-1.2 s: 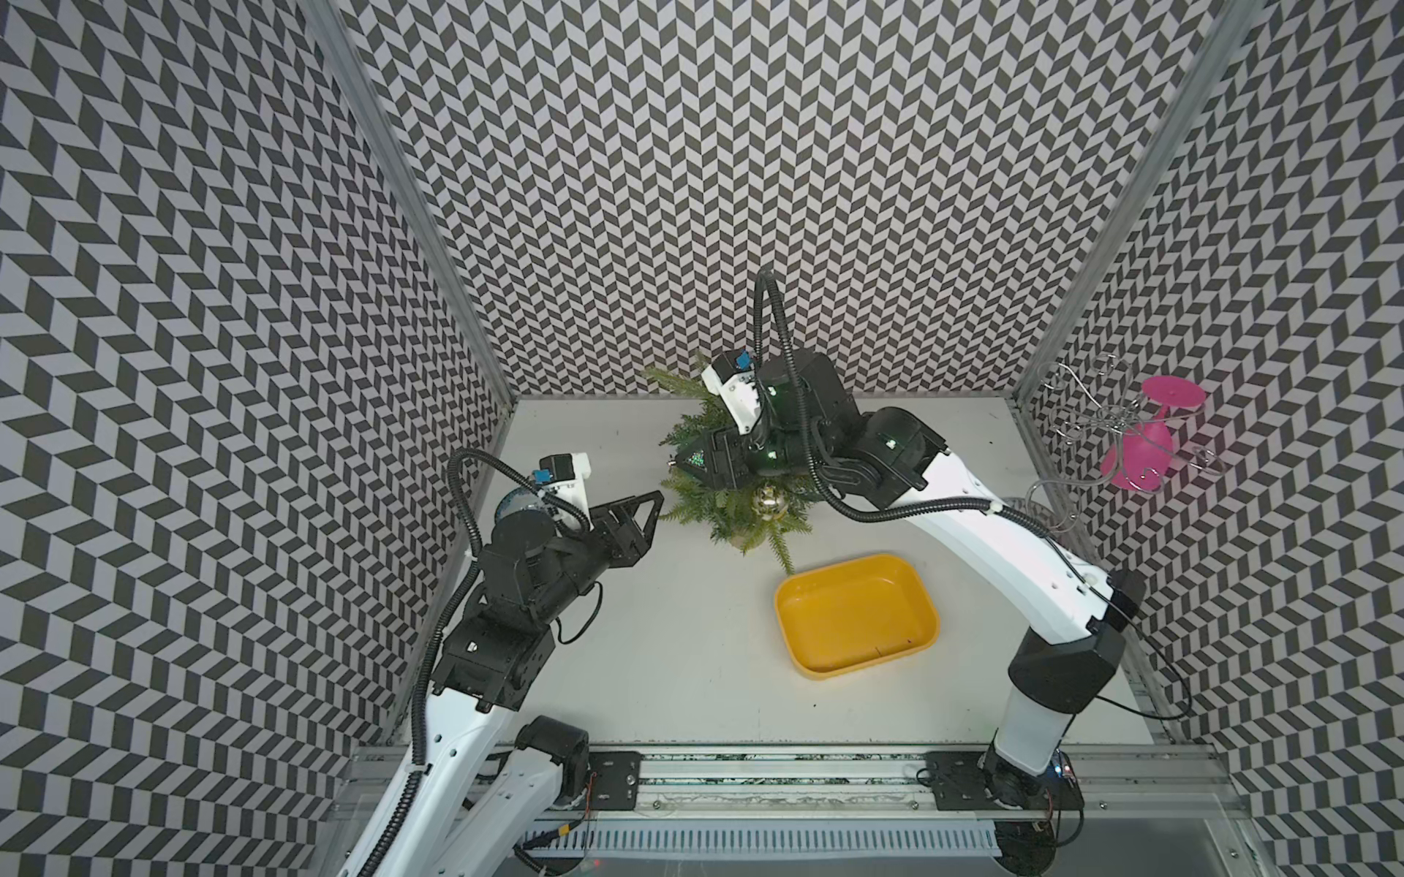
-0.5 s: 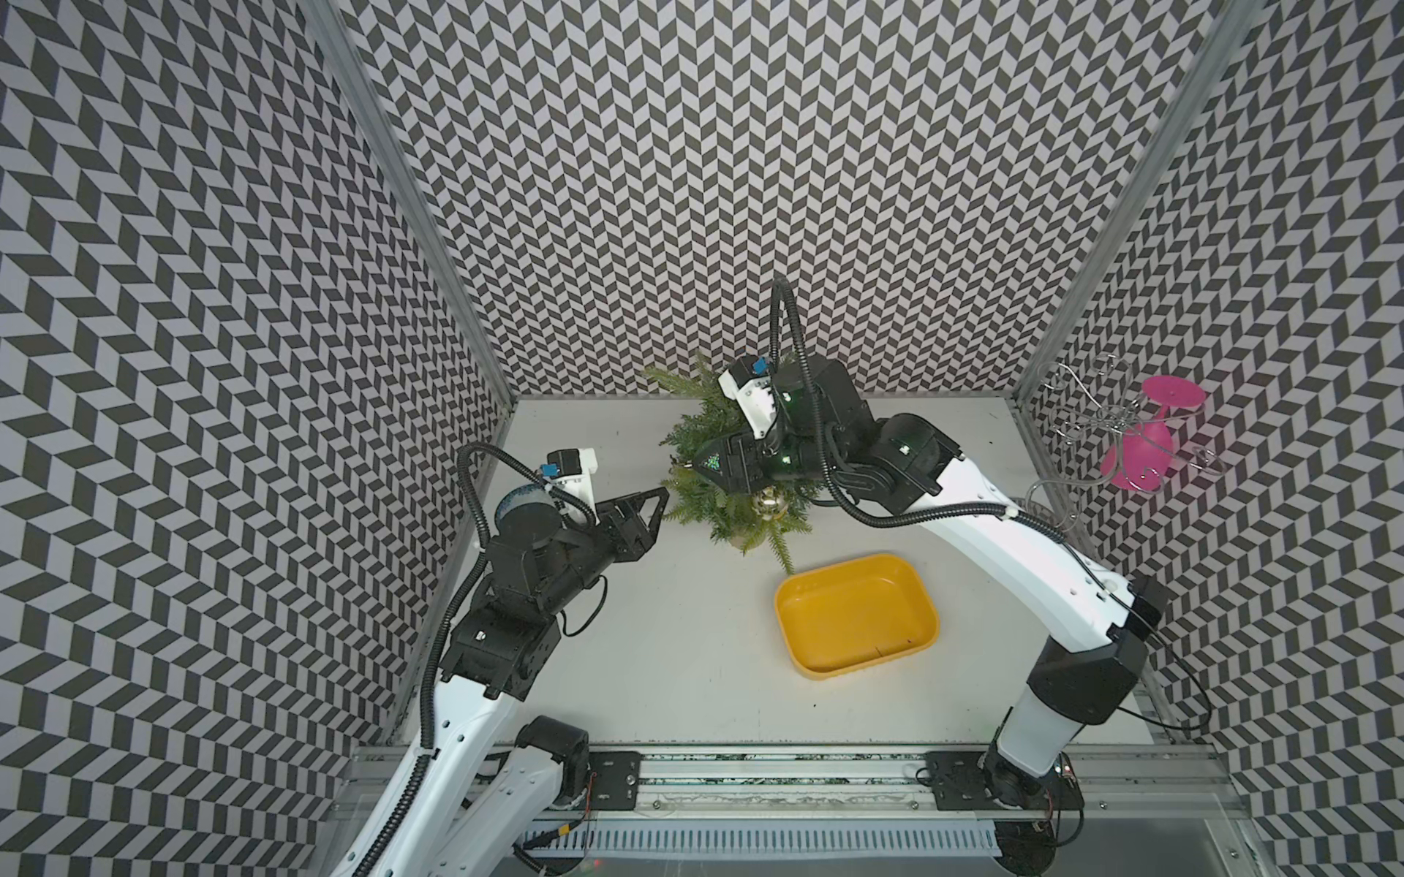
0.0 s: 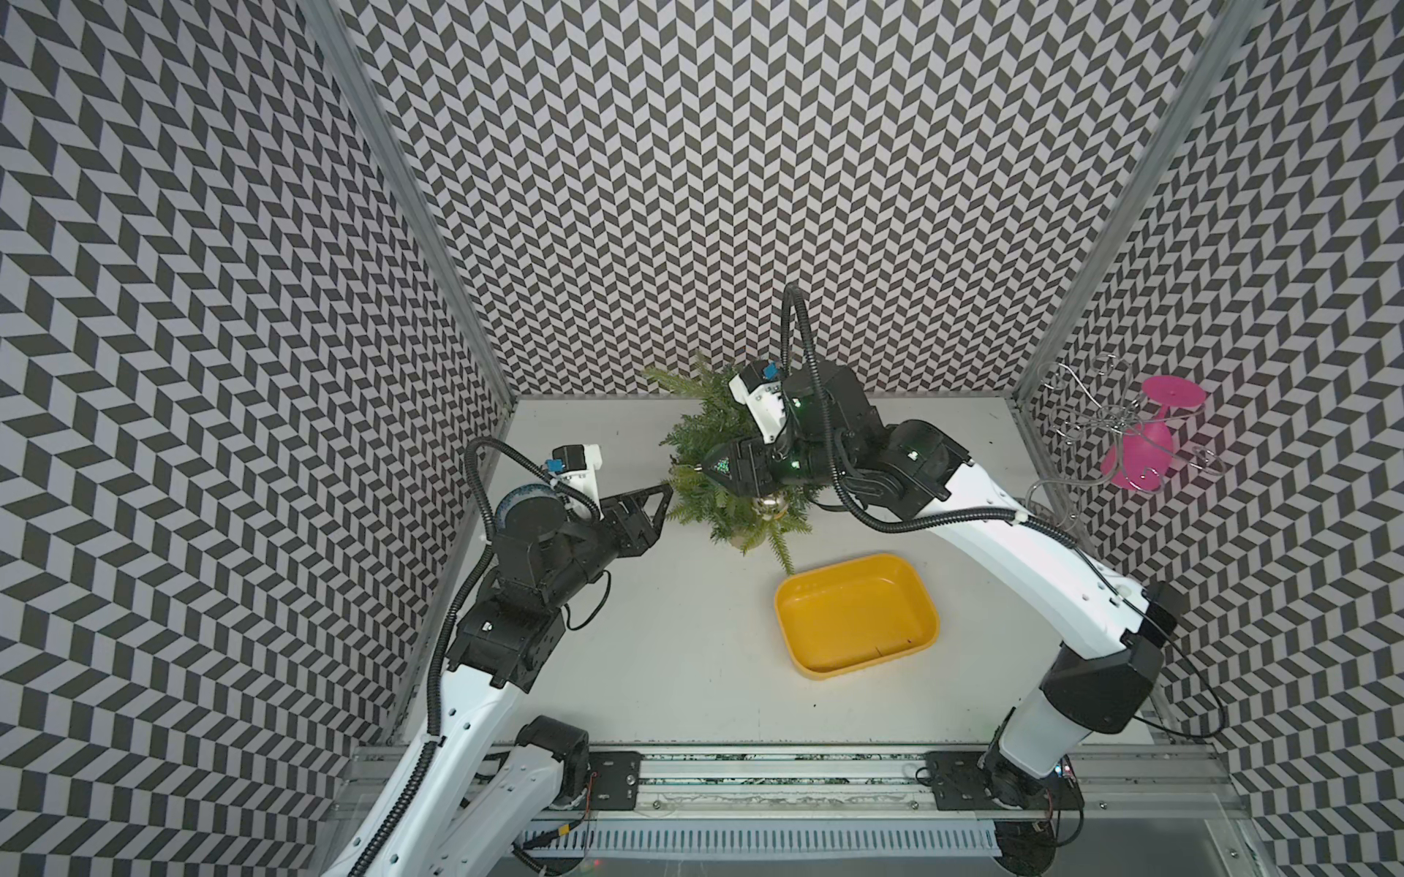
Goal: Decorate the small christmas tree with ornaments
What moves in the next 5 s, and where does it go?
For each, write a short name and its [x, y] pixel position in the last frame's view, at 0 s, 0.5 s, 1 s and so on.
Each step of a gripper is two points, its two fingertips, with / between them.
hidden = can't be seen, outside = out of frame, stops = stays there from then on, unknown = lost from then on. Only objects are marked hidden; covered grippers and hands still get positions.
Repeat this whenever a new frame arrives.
green ball ornament: [722, 465] [720, 457] [722, 456] [735, 478] [730, 486] [725, 495] [715, 504] [698, 514] [688, 511] stops
robot's left gripper: [646, 492]/[669, 487] [649, 479]/[672, 475] [653, 474]/[674, 470] [655, 472]/[672, 469] [661, 471]/[671, 469] [668, 467]/[669, 467] [671, 467]/[672, 467] [672, 464]/[673, 464] [672, 463]/[673, 463] [664, 463]/[672, 463] [651, 469]/[666, 468]
robot's right gripper: [705, 466]/[734, 456] [704, 452]/[733, 444] [704, 455]/[733, 448] [714, 477]/[743, 470] [714, 487]/[741, 479] [708, 494]/[734, 487] [703, 499]/[728, 492] [697, 502]/[725, 494] [696, 503]/[724, 495] [716, 488]/[744, 478] [746, 499]/[775, 489]

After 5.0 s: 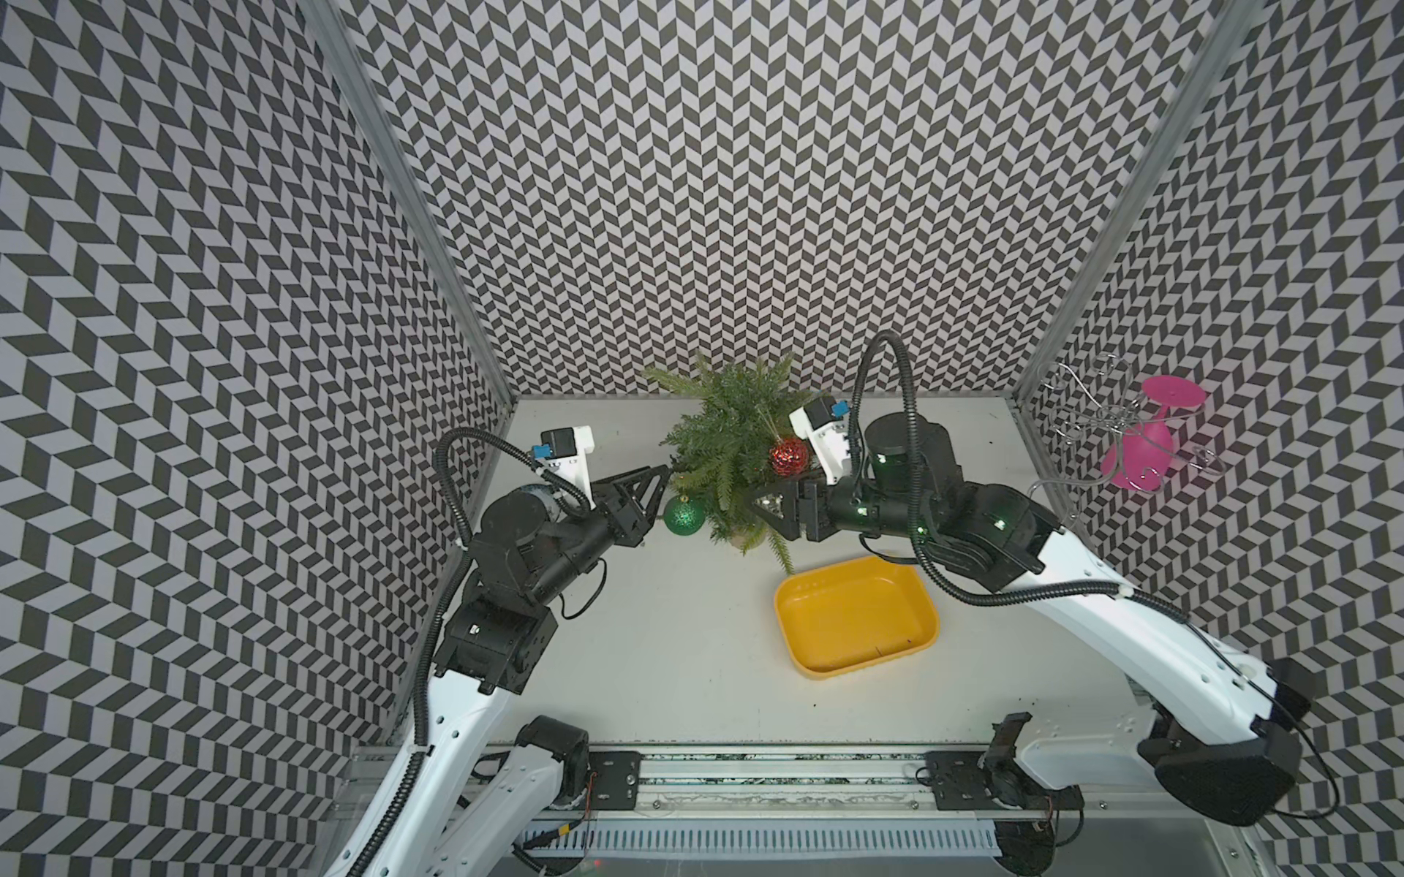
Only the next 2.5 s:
robot's left gripper: [651, 469]/[666, 468] [645, 509]/[670, 507] [622, 544]/[669, 527] [562, 535]/[614, 510] [543, 530]/[596, 512] [555, 505]/[608, 496]
robot's right gripper: [746, 499]/[775, 489] [816, 510]/[857, 501] [892, 512]/[947, 522] [944, 501]/[1002, 526] [980, 508]/[1036, 539] [969, 514]/[1026, 540]

